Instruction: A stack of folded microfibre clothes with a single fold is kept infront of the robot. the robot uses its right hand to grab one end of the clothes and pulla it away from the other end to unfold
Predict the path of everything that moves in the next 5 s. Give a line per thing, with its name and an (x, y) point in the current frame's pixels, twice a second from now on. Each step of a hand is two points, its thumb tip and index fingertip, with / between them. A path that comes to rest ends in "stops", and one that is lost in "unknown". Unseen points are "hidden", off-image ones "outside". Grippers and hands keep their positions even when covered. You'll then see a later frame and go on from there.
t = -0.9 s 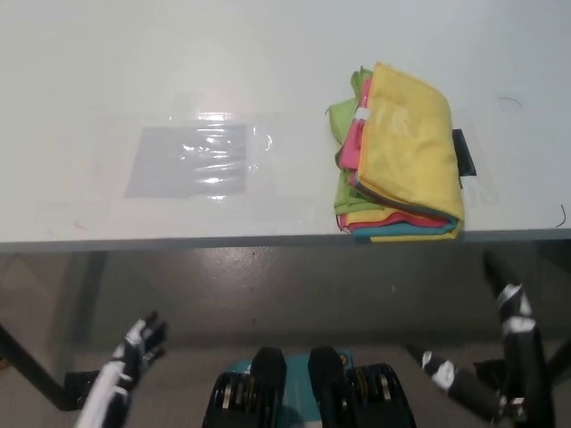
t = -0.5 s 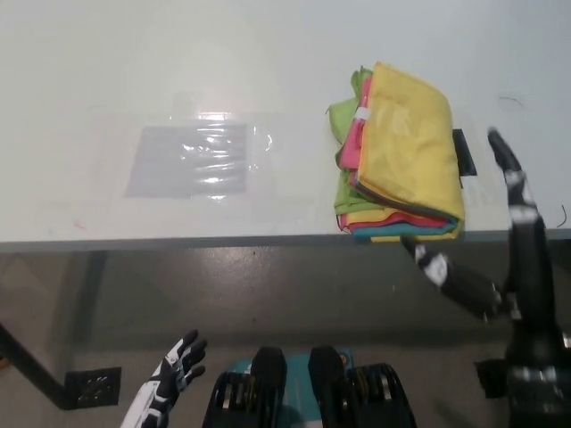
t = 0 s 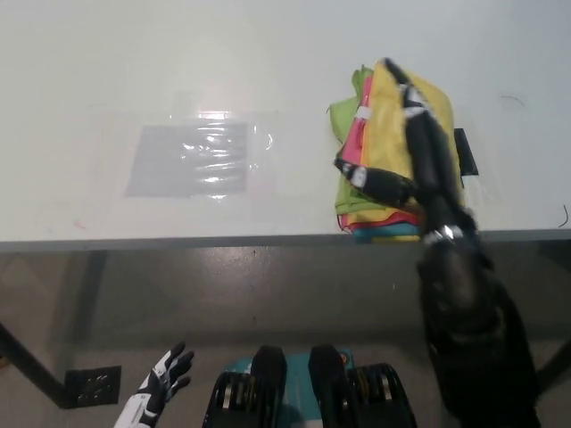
stack of colourful microfibre cloths: (401, 155) (401, 155) (410, 155) (407, 155) (412, 156) (440, 162) (456, 165) stops
left robot hand: (153, 372)/(183, 343) (154, 374)/(185, 346) (152, 374)/(182, 345) (153, 374)/(184, 347) (153, 375)/(183, 348) (147, 379)/(177, 352) (143, 385)/(172, 357) (142, 388)/(172, 360) (142, 382)/(171, 354) (142, 363)/(170, 335) (132, 348)/(161, 320)
right robot hand: (336, 161)/(386, 60) (321, 172)/(352, 90) (363, 169)/(397, 93) (411, 142)/(426, 106) (436, 141)/(455, 113) (503, 161)/(528, 131) (537, 173)/(569, 137) (535, 175)/(569, 126) (487, 263)/(534, 191) (400, 397)/(470, 312) (399, 395)/(463, 316)

